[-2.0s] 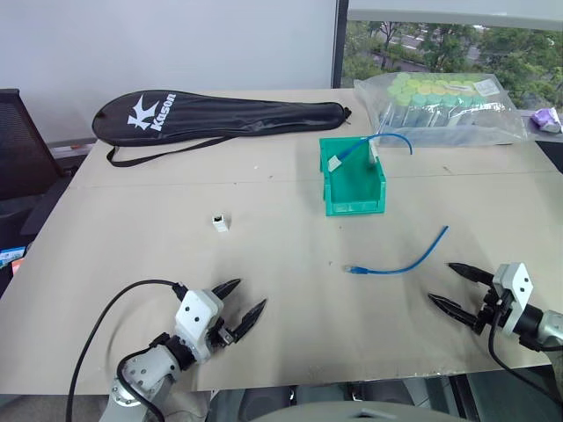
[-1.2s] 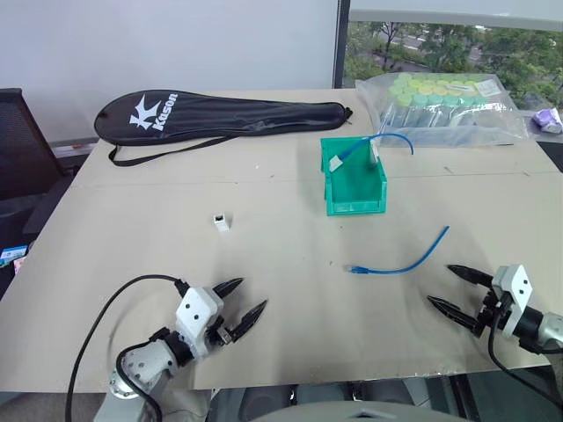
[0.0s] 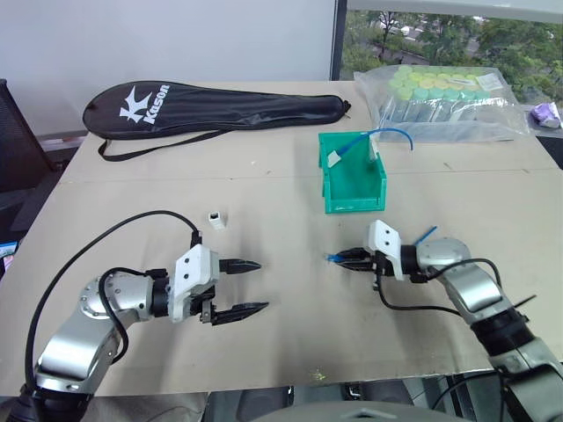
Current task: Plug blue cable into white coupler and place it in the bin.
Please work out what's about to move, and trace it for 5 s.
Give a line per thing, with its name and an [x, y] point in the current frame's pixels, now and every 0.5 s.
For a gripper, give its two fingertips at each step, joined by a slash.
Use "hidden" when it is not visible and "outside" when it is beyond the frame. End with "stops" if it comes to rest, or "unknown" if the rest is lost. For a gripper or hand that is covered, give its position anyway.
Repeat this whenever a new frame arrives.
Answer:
blue network cable: [390, 255] [379, 251] [374, 247] [376, 239] [388, 237] [401, 234] [413, 229] [423, 223] [425, 211] [425, 210] [422, 207]
white coupler: [216, 221] [222, 219] [218, 218] hidden hidden [222, 217] [222, 217] [220, 218] [224, 216] stops
left gripper: [261, 266]/[269, 303] [287, 246]/[294, 279] [321, 241]/[324, 266] [324, 244]/[327, 250] [346, 248]/[348, 253] [366, 251]/[368, 254] [368, 250]/[369, 253] [330, 260]/[337, 272] [211, 237]/[231, 237] [214, 214]/[233, 213] [221, 212]/[236, 211]
right gripper: [335, 254]/[334, 262] [355, 237]/[346, 275] [420, 258]/[399, 290] [417, 256]/[397, 289] [394, 250]/[382, 272] [374, 247]/[370, 253] [376, 243]/[374, 247] [382, 237]/[379, 243] [381, 224]/[378, 229] [381, 222]/[377, 227] [377, 220]/[374, 224]

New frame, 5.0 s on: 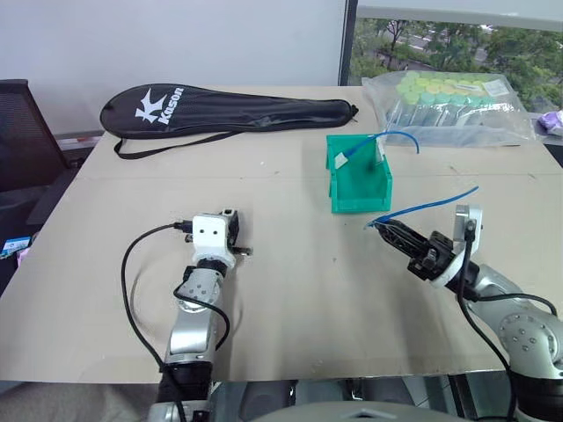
blue network cable: [422, 207] [419, 192] [407, 208] [399, 216] [391, 214] [397, 220] [401, 221] [376, 213] [375, 216] [376, 183] [381, 143]
white coupler: [228, 216] [347, 251] [347, 261] [346, 265] [346, 265] [346, 266] [346, 268] [344, 267] [341, 269] [340, 236] [342, 198]
left gripper: [221, 212]/[236, 211] [351, 246]/[355, 260] [351, 255]/[354, 270] [350, 258]/[353, 273] [349, 258]/[353, 273] [348, 259]/[352, 274] [348, 261]/[352, 276] [347, 261]/[350, 276] [344, 263]/[347, 278] [327, 236]/[338, 253] [310, 205]/[330, 223]
right gripper: [377, 220]/[374, 224] [361, 222]/[357, 229] [360, 244]/[357, 253] [357, 255]/[354, 264] [351, 256]/[349, 266] [352, 256]/[350, 266] [355, 257]/[353, 266] [348, 257]/[347, 267] [347, 258]/[346, 269] [346, 225]/[344, 233] [348, 184]/[346, 190]

